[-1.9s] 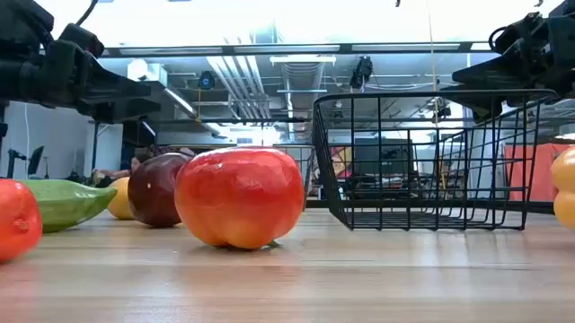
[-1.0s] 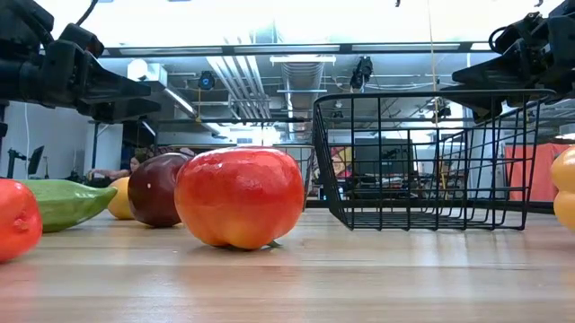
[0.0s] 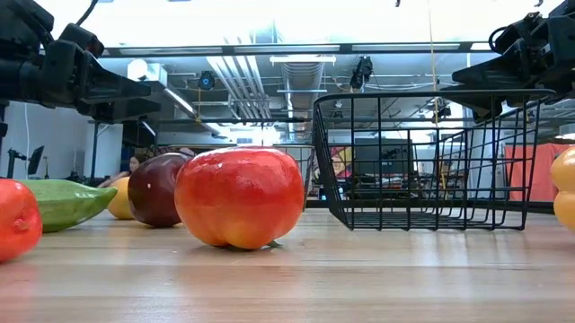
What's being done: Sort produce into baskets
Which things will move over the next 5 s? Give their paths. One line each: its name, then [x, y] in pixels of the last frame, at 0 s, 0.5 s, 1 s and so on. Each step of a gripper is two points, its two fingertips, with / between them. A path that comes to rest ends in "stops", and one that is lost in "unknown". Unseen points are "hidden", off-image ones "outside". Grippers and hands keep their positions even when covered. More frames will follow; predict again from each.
robot's left gripper: [160, 108]/[150, 95] [160, 108]/[150, 95] [161, 106]/[151, 90] [160, 109]/[154, 72] [156, 112]/[162, 75] [161, 96]/[156, 50] [171, 63]/[156, 9] [172, 112]/[144, 86] [173, 109]/[115, 74] [171, 102]/[99, 66] [190, 96]/[135, 49]
robot's right gripper: [453, 95]/[442, 106] [453, 95]/[442, 106] [440, 85]/[437, 105] [440, 86]/[437, 102] [438, 84]/[436, 99] [438, 81]/[436, 96] [437, 82]/[436, 97] [437, 88]/[435, 103] stops

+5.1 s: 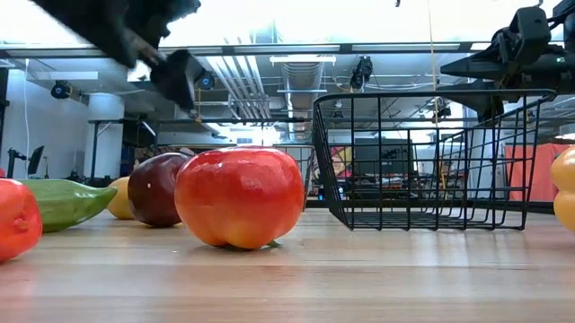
dark red apple: [164, 190] [164, 190] [164, 190] [168, 191] [171, 191] [194, 128] [241, 63] [240, 106] [232, 137] hidden hidden
robot's left gripper: [186, 113]/[125, 85] [181, 154]/[119, 159] [185, 178]/[123, 187] [194, 189]/[134, 200] [191, 190]/[141, 199] [208, 130]/[171, 137] [250, 49]/[251, 49] [237, 113]/[250, 110] [223, 147]/[230, 151] [225, 159]/[217, 165] [230, 162]/[222, 167]

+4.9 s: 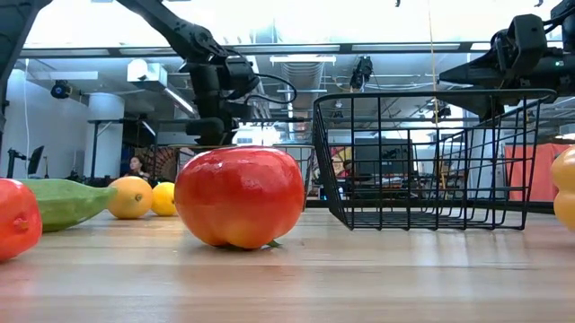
robot's left gripper: [228, 163]/[220, 168] [232, 164]/[225, 170] [236, 163]/[228, 170] [237, 164]/[229, 170] [234, 175]/[226, 182] [234, 181]/[225, 187] [233, 187]/[224, 193] [234, 186]/[224, 193] [234, 176]/[224, 183] [231, 123]/[227, 115] [211, 80]/[212, 73]
robot's right gripper: [439, 94]/[436, 108] [439, 94]/[436, 108] [439, 94]/[436, 108] [439, 94]/[436, 108] [439, 94]/[436, 108] [439, 95]/[436, 109] [439, 96]/[437, 110] [439, 96]/[437, 110] [439, 96]/[437, 110] [437, 79]/[435, 96] [417, 59]/[416, 77]

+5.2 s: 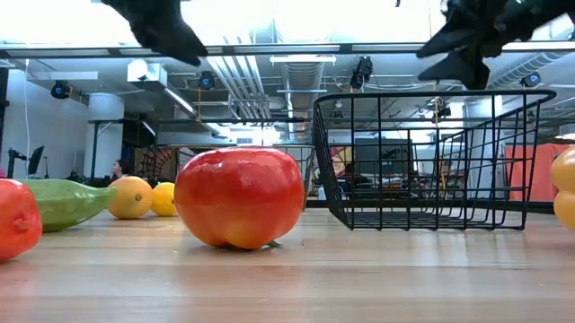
yellow bell pepper: [571, 188] [571, 188] [571, 188] [571, 188] [571, 188] [571, 188] [571, 188] [572, 188] [573, 187] [570, 145] [527, 11]
robot's left gripper: [199, 60]/[205, 51] [184, 32]/[186, 9] [167, 47]/[169, 23] [170, 42]/[166, 21] [173, 37]/[169, 19] stops
robot's right gripper: [415, 73]/[418, 90] outside/[451, 17] outside outside outside outside outside outside outside outside outside

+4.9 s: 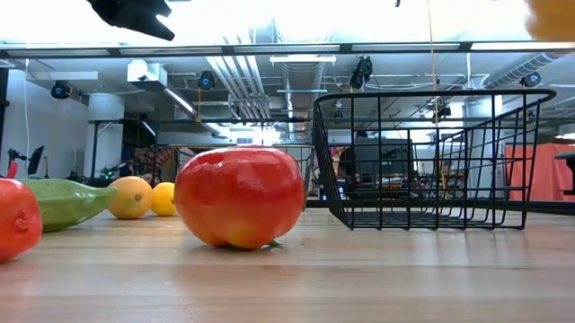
yellow bell pepper: [562, 9] [387, 22] [377, 77] [374, 123] [365, 151] [363, 162] [361, 170] [357, 170] [356, 167] [368, 186] [370, 190]
robot's left gripper: [173, 37]/[170, 17] [173, 36]/[168, 3] [177, 22]/outside [187, 25]/outside [194, 57]/[171, 26] [208, 48]/[188, 22] [209, 46]/[192, 21] [211, 44]/[194, 17] [211, 44]/[196, 16] [207, 47]/[185, 16] [203, 93]/[164, 79]
robot's right gripper: outside [378, 33]/[378, 58] [373, 93]/[362, 105] [385, 140]/[367, 142] [369, 168]/[355, 165] [366, 178]/[352, 173] [363, 186]/[351, 180] [355, 185]/[350, 175] [355, 182]/[349, 178] [373, 159]/[367, 159] outside/[388, 30]

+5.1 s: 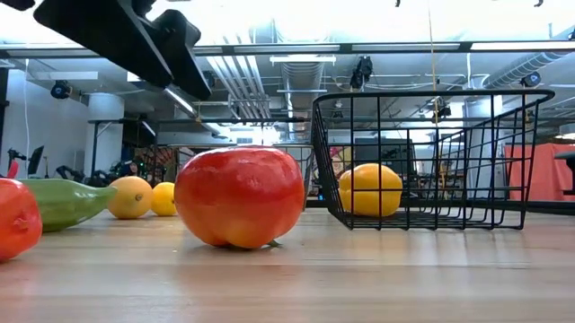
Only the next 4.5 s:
large red tomato: [239, 197] [239, 197] [239, 197] [244, 197] [259, 197] [256, 197] [261, 198] [257, 198] [247, 179] [237, 159]
robot's left gripper: [205, 96]/[167, 84] [185, 75]/[183, 74] [203, 134]/[203, 134] [197, 153]/[197, 153] [193, 159]/[193, 159] [199, 167]/[199, 167] [209, 172]/[209, 172] [208, 171]/[208, 171] [206, 170]/[206, 170] [192, 108]/[192, 108]
robot's right gripper: outside outside [356, 88]/[417, 156] [301, 135]/[371, 180] [275, 266]/[335, 222] [261, 247]/[325, 211] [250, 245]/[315, 213] [241, 251]/[304, 217] [240, 247]/[298, 218] [230, 222]/[293, 202]

